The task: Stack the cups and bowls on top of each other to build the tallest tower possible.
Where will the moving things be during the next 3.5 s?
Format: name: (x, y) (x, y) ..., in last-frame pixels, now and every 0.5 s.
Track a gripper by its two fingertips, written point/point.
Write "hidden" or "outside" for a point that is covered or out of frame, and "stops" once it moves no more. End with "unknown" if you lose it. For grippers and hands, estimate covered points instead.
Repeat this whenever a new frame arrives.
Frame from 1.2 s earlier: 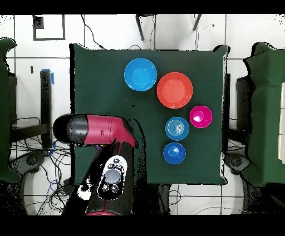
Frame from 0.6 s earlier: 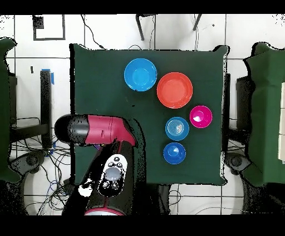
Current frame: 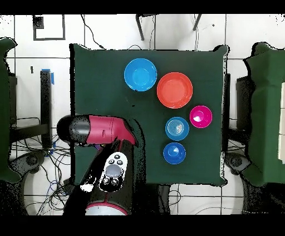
purple cup: (95, 140) (95, 140) (95, 140) (95, 140) (95, 140) (95, 140) (92, 138) (88, 137)
gripper: (104, 132)/(104, 132) (101, 129)/(106, 134) (100, 129)/(107, 134) (100, 128)/(107, 134) (100, 128)/(107, 134) (99, 127)/(106, 133) (96, 129)/(103, 135) (91, 129)/(99, 136)

